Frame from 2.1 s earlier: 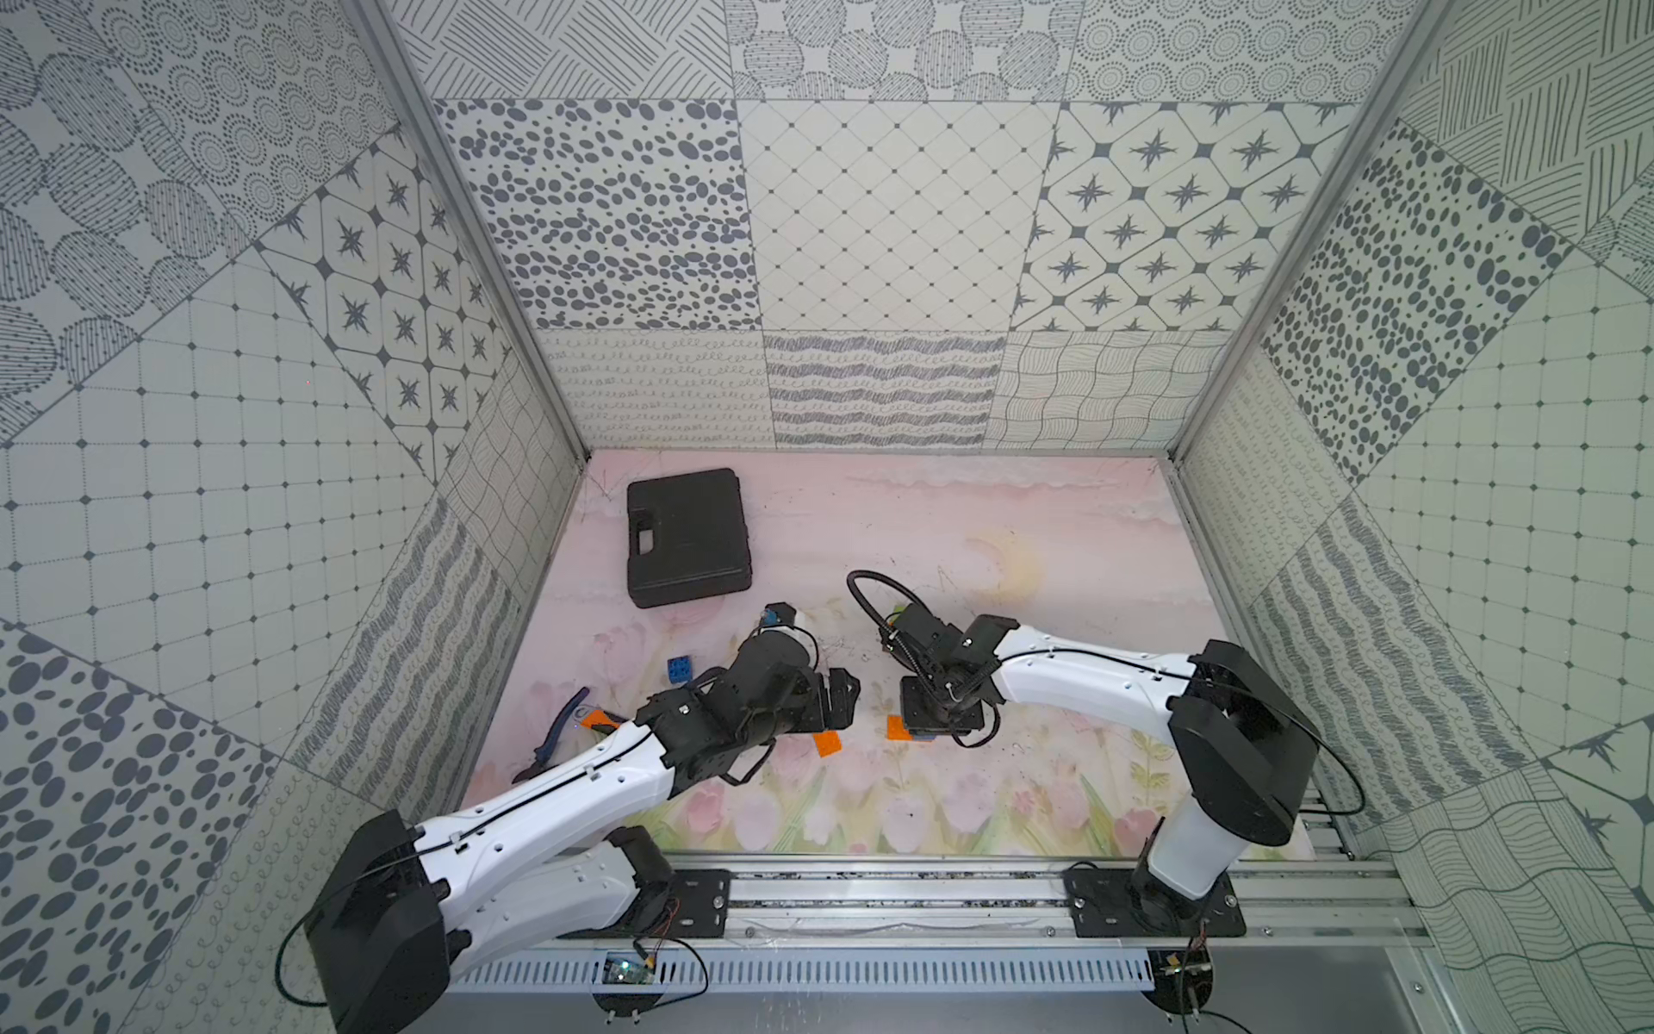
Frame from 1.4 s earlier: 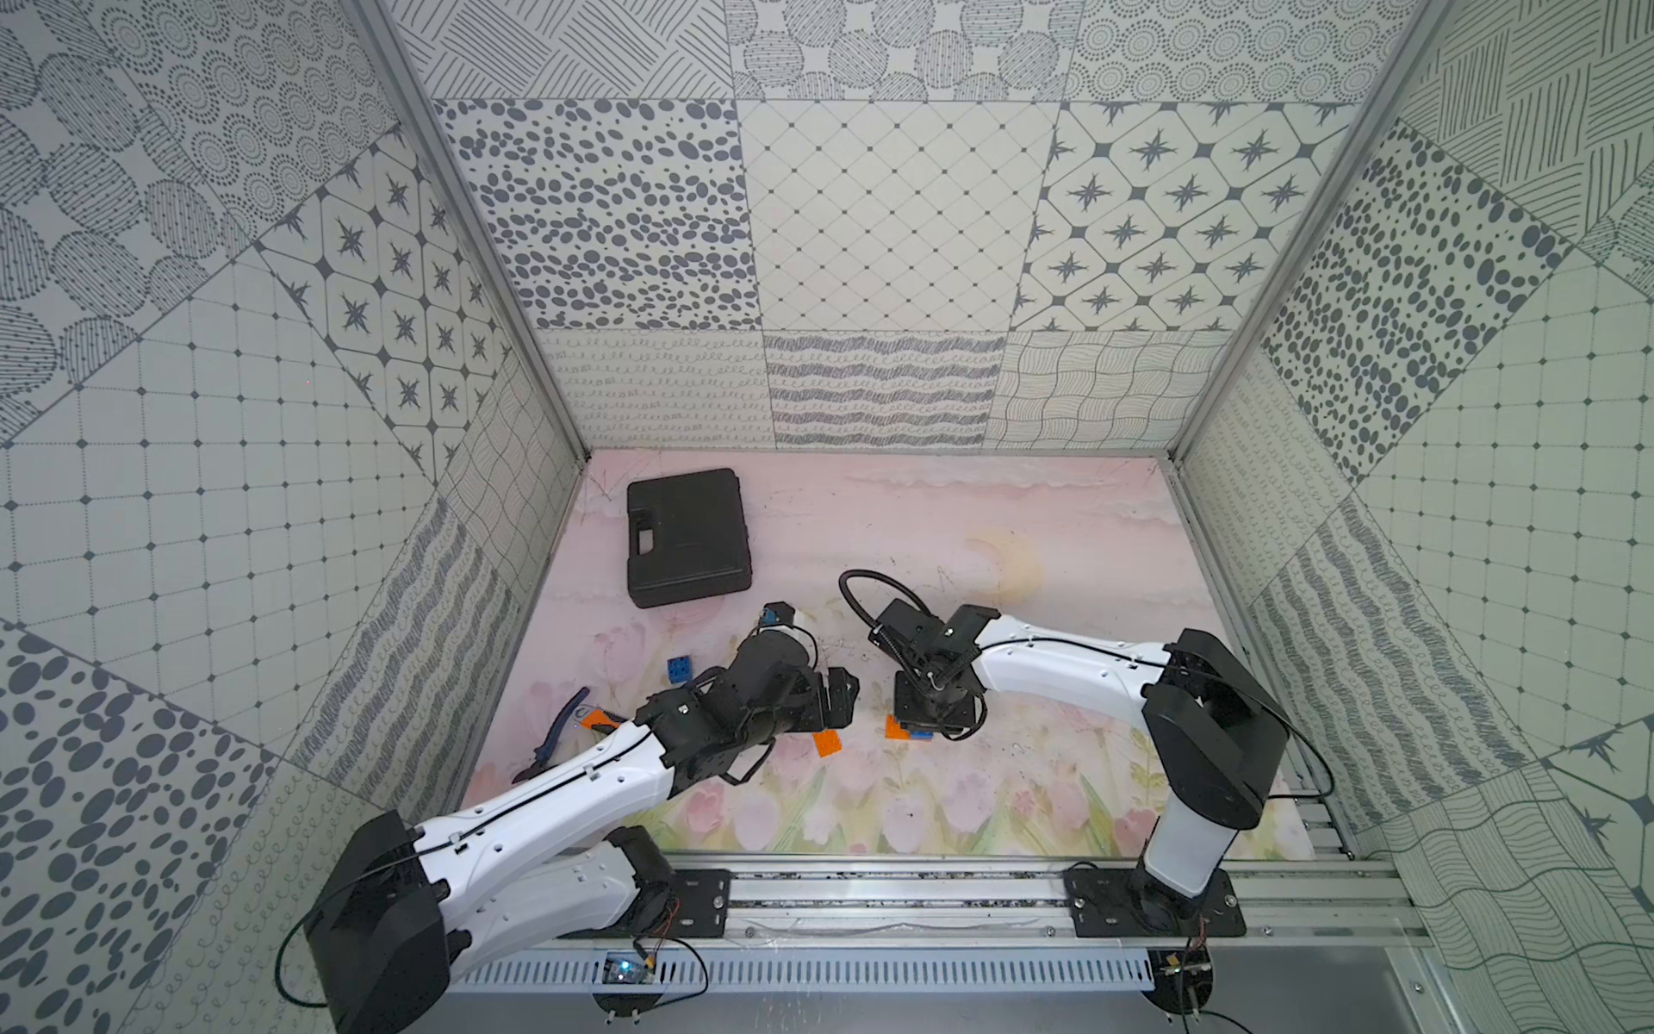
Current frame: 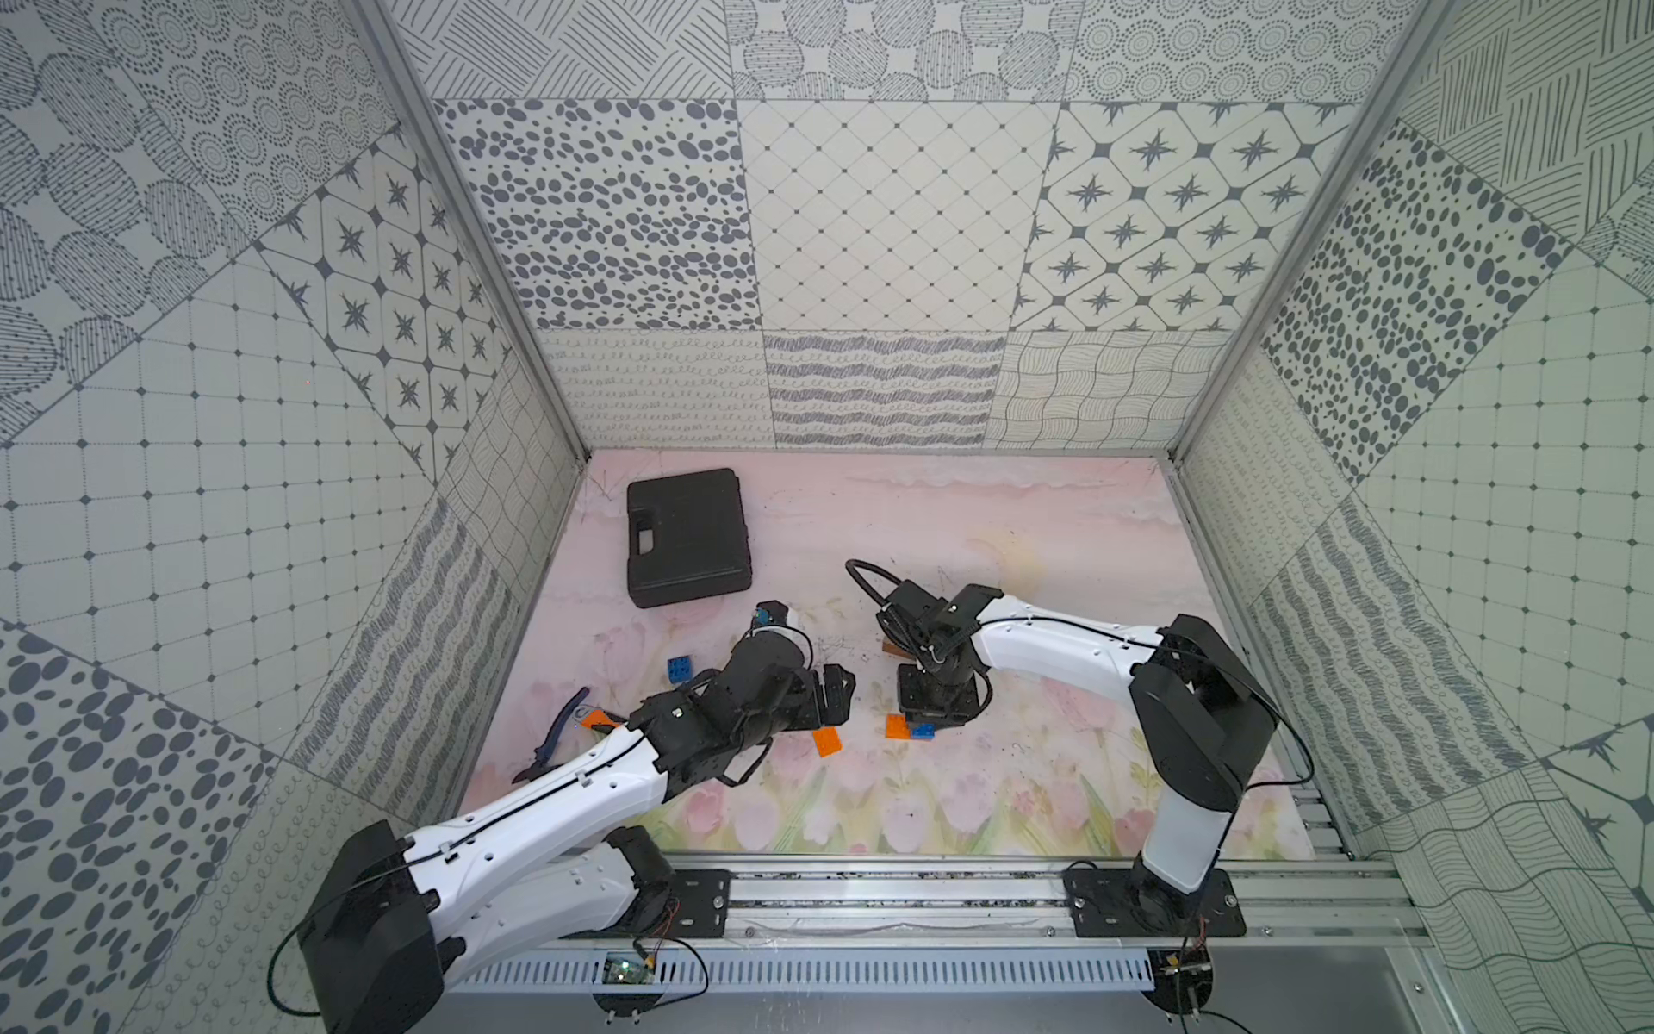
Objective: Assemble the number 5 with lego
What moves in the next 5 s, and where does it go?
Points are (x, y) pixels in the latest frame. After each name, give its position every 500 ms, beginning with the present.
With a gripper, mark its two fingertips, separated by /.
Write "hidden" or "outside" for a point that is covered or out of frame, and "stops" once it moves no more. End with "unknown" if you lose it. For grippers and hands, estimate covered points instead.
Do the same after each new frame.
robot's left gripper: (791, 686)/(853, 680) (791, 686)/(852, 680) (791, 686)/(853, 681) (791, 686)/(852, 680) (791, 686)/(852, 680) (791, 686)/(853, 680) (793, 689)/(853, 682) (793, 688)/(854, 682) (796, 682)/(858, 675) (788, 677)/(851, 668) (756, 676)/(814, 657)

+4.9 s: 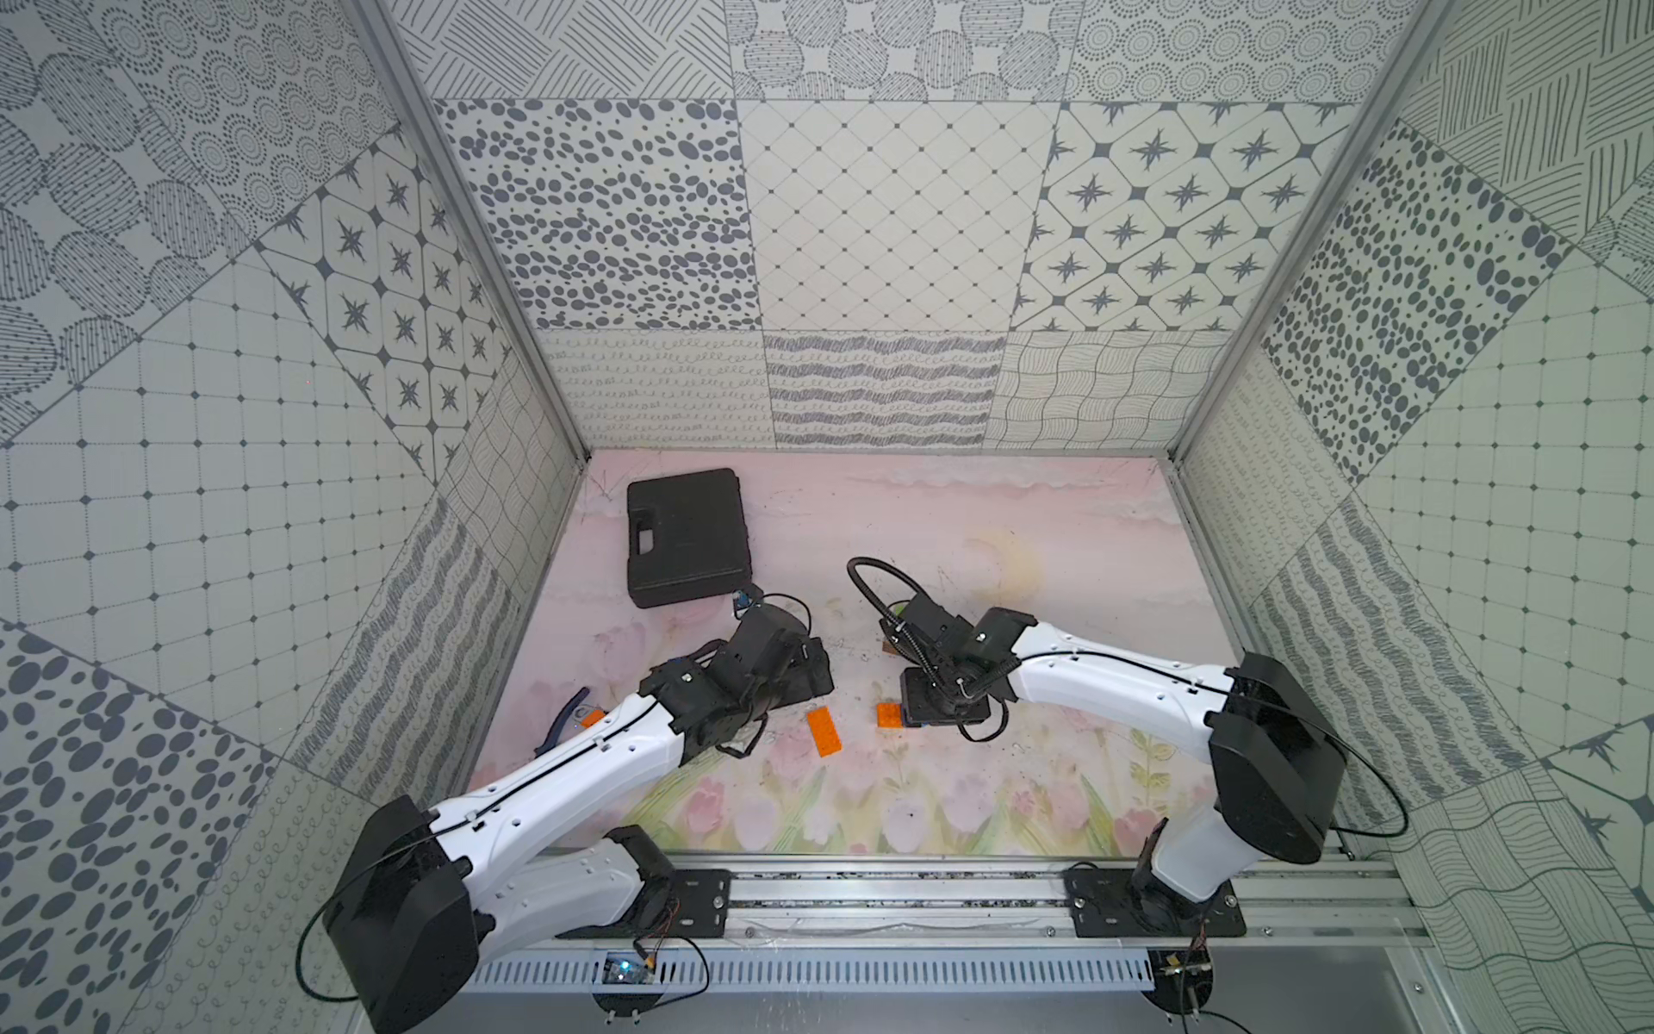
long orange brick: (824, 732) (824, 732) (824, 732) (824, 732) (824, 732) hidden hidden (915, 763) stops
robot's left gripper: (764, 676)/(826, 659) (744, 679)/(794, 656) (767, 684)/(808, 664) (712, 685)/(754, 656) (641, 728)/(681, 685) (635, 733)/(677, 689) (699, 718)/(745, 683) (703, 718)/(752, 681) (699, 720)/(749, 681) (709, 701)/(756, 670) (738, 671)/(777, 651)
robot's right gripper: (906, 713)/(943, 712) (933, 712)/(950, 712) (932, 705)/(959, 706) (833, 712)/(865, 704) (805, 735)/(833, 724) (860, 741)/(879, 731) (907, 767)/(916, 748) (914, 773)/(914, 751) (917, 785)/(915, 753) (892, 742)/(903, 700) (876, 707)/(910, 681)

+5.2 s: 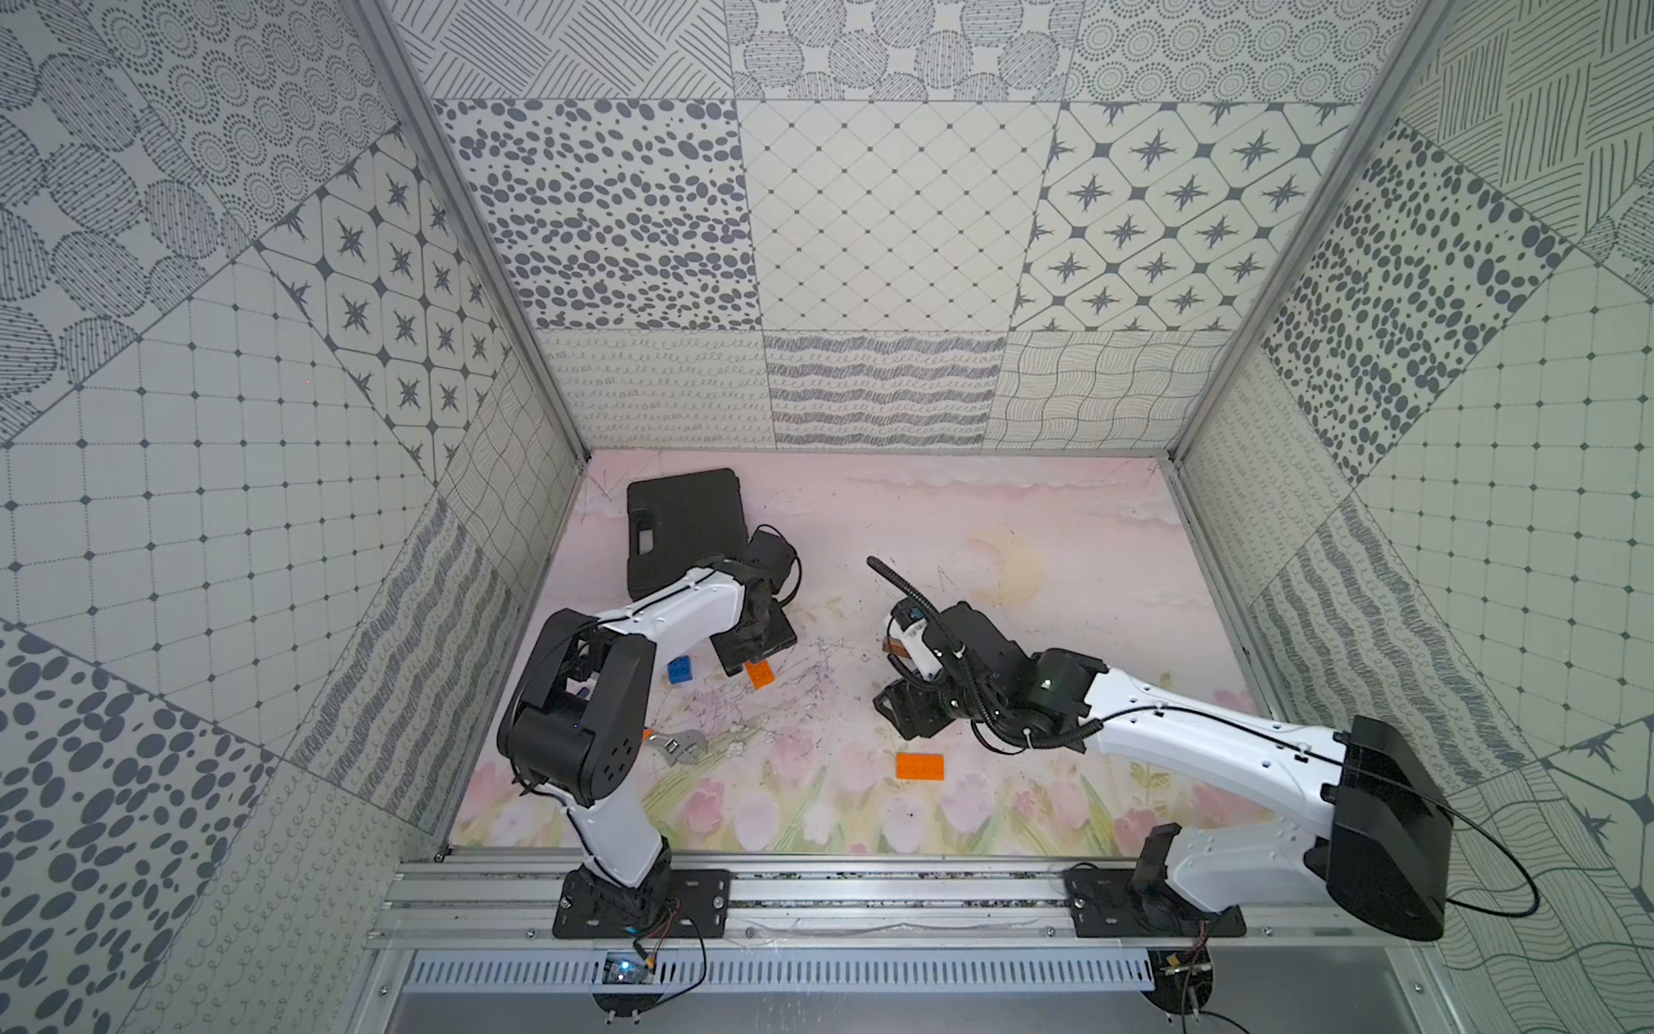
robot's left gripper: (742, 664)/(779, 646) (667, 676)/(714, 646) (659, 677)/(692, 657) (670, 677)/(696, 663) (676, 669)/(696, 658) (764, 658)/(785, 651) (868, 737)/(892, 738) (902, 759)/(926, 761) (895, 752)/(919, 753) (891, 766)/(915, 765) (895, 769)/(919, 768)
robot's right gripper: (875, 704)/(913, 680) (863, 706)/(904, 683) (860, 714)/(903, 691) (860, 715)/(905, 692) (863, 716)/(910, 695) (918, 703)/(974, 705) (961, 725)/(1019, 742) (963, 732)/(1021, 751) stops

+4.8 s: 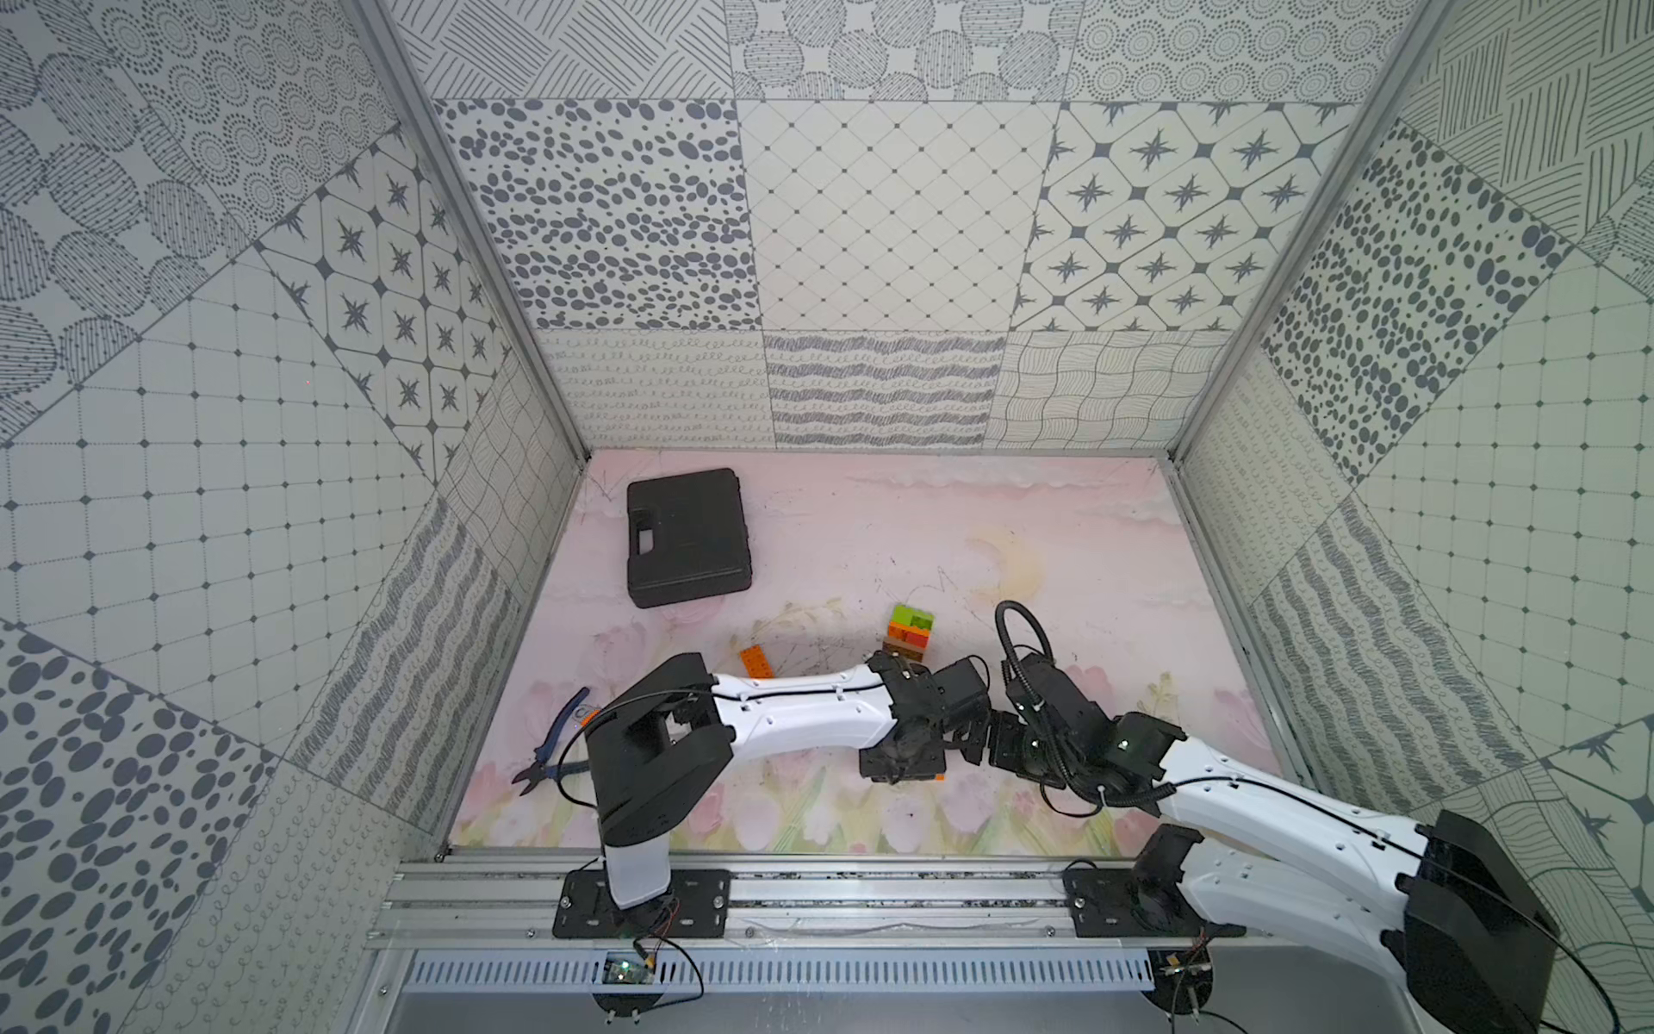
long orange brick: hidden hidden hidden (920, 770) (918, 770) hidden (886, 752) stops
robot's left gripper: (892, 770)/(917, 769) (897, 770)/(921, 769) (897, 776)/(921, 774) (895, 779)/(918, 776) (895, 781)/(918, 778) (881, 761)/(904, 758) (856, 751)/(893, 748) (796, 707)/(843, 693) (730, 677)/(770, 654) (742, 673)/(773, 656) (748, 673)/(766, 664)
robot's right gripper: (956, 736)/(1012, 754) (956, 737)/(1013, 755) (959, 737)/(1016, 756) (968, 735)/(1025, 756) (979, 734)/(1036, 758) (978, 731)/(1035, 756) (970, 728)/(1028, 752) (936, 708)/(991, 725) (891, 701)/(946, 707) stops

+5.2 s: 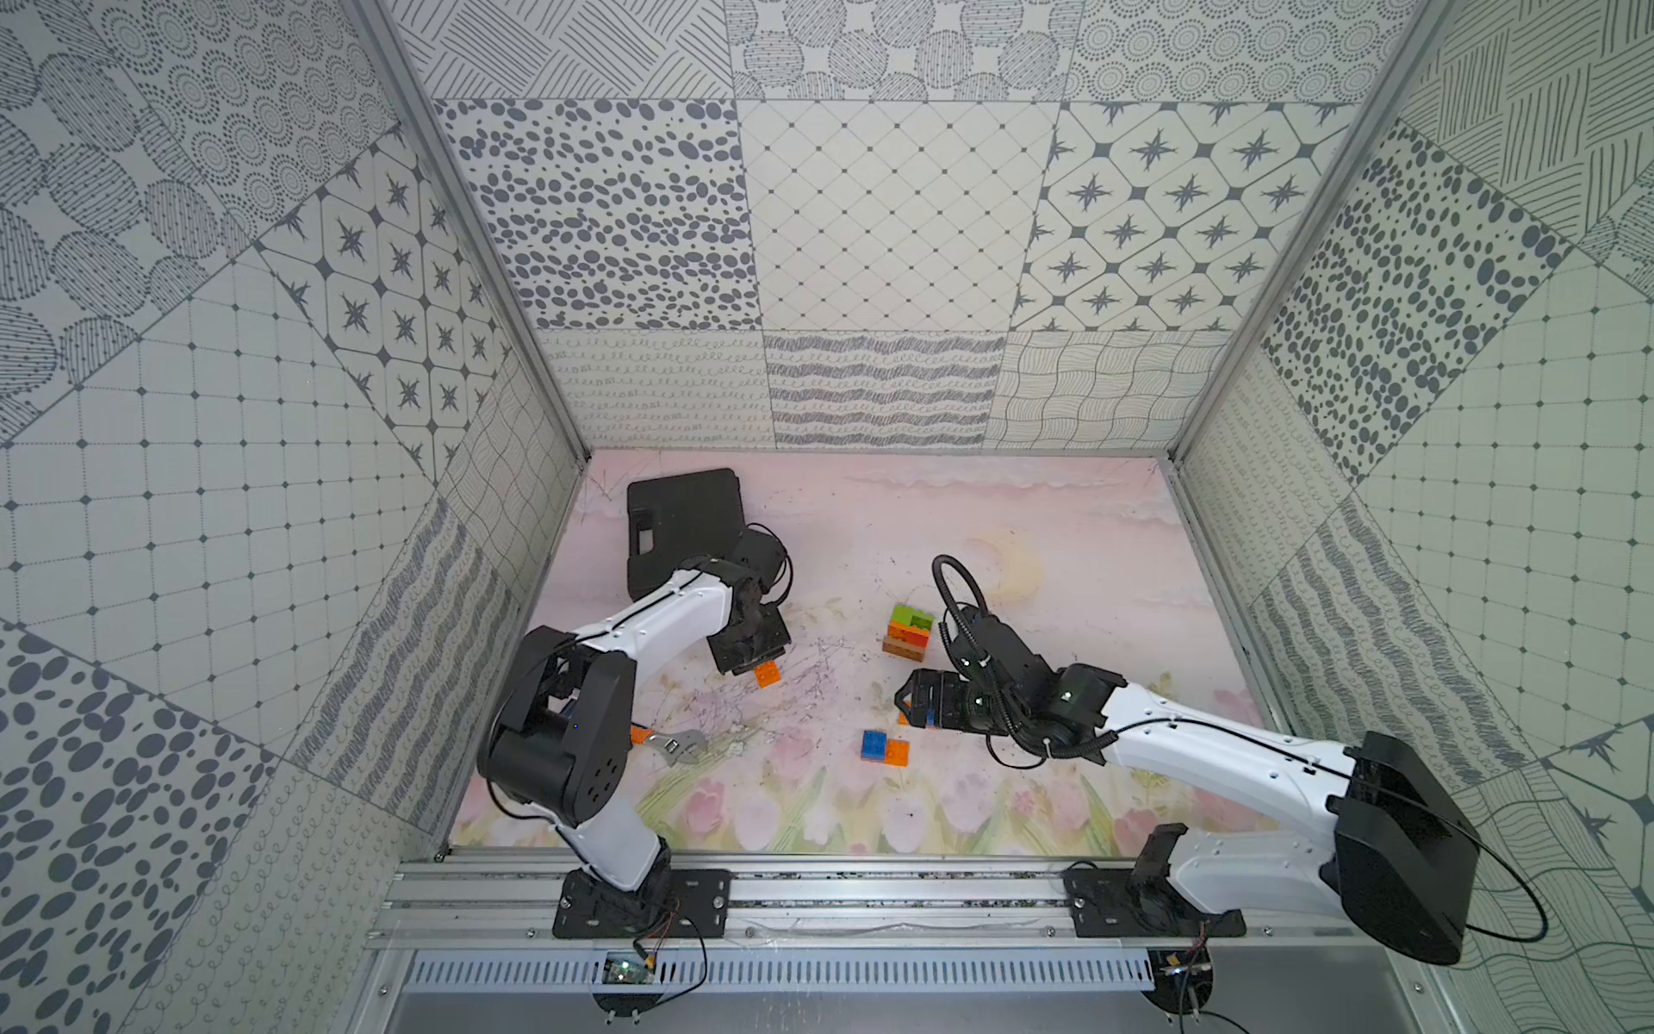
long orange brick: (765, 664) hidden hidden hidden hidden (948, 791) (948, 791) hidden hidden hidden hidden
robot's left gripper: (755, 666)/(774, 658) (856, 671)/(876, 677) (952, 748)/(961, 771) (963, 776)/(967, 800) (952, 769)/(954, 811) (888, 709)/(918, 761) (788, 677)/(843, 691) (770, 682)/(831, 684) stops
robot's right gripper: (897, 698)/(953, 705) (988, 674)/(1042, 703) (1026, 683)/(1075, 724) (1026, 699)/(1075, 740) (1018, 700)/(1066, 739) (970, 736)/(1021, 750) (917, 779)/(977, 777) (918, 782)/(976, 782) stops

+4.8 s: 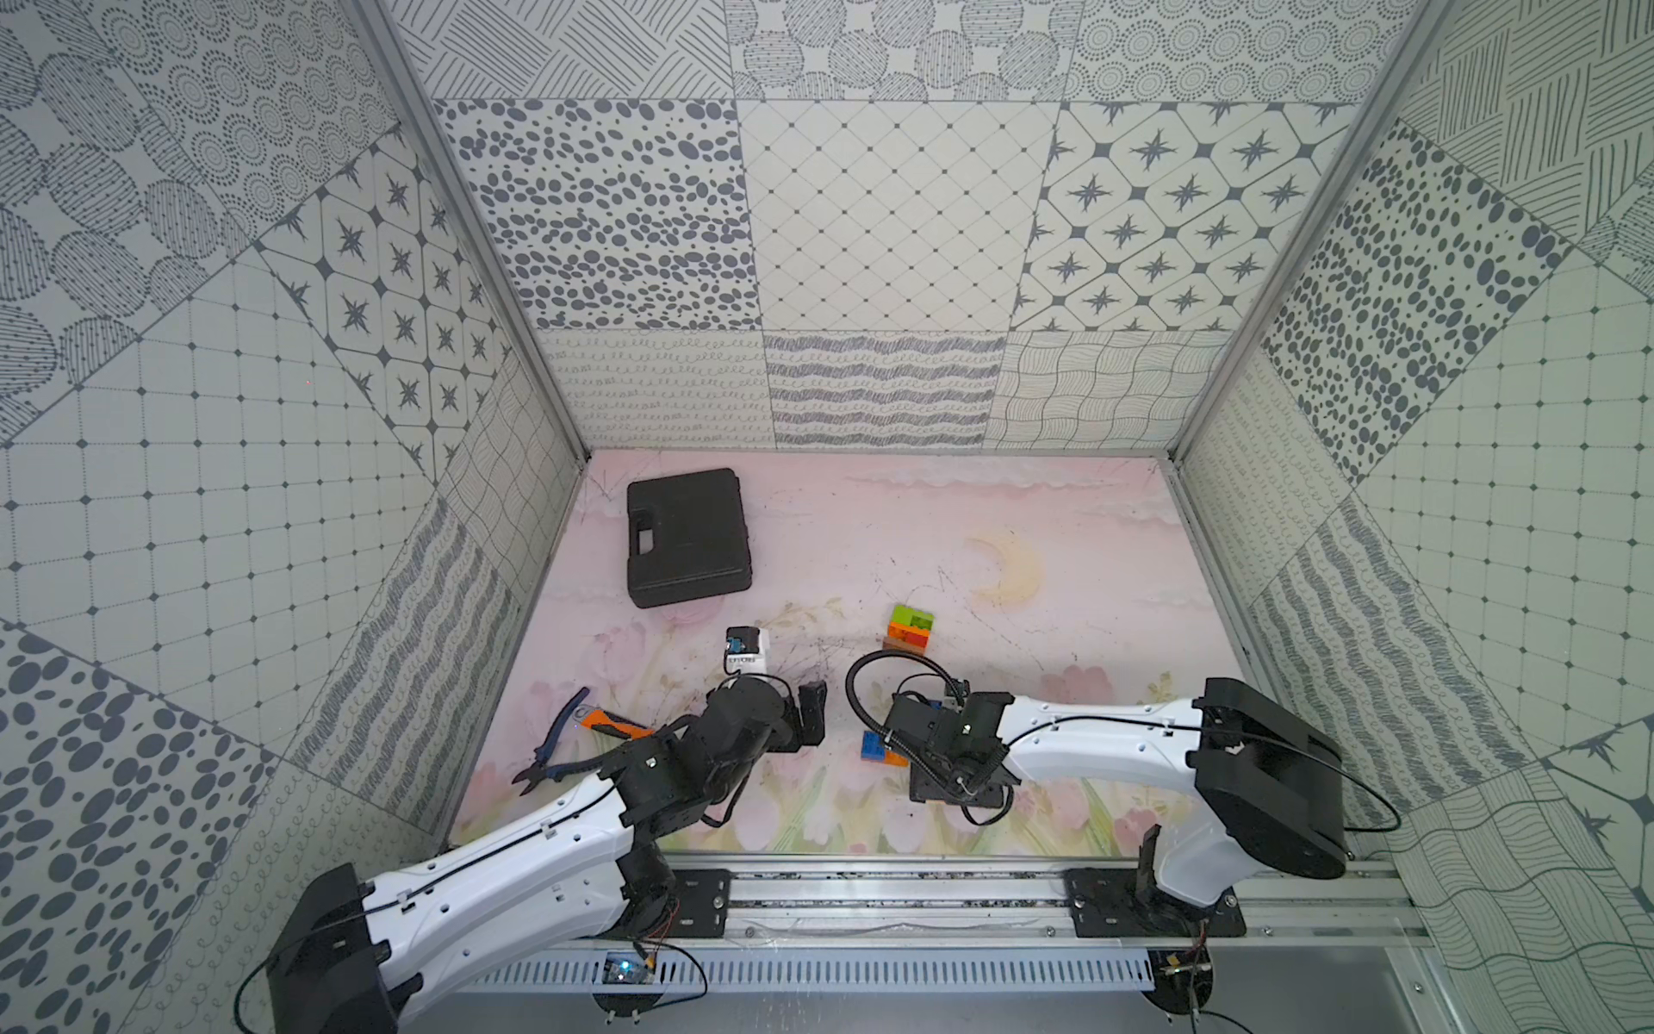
robot's left gripper: (760, 687)/(823, 686) (755, 688)/(819, 684) (740, 697)/(800, 678) (741, 702)/(799, 682) stops
robot's right gripper: (923, 786)/(971, 790) (908, 769)/(954, 772) (868, 733)/(912, 738) (865, 736)/(909, 741) (858, 733)/(902, 738) (862, 733)/(907, 739) (857, 729)/(902, 735) (859, 735)/(903, 740) stops

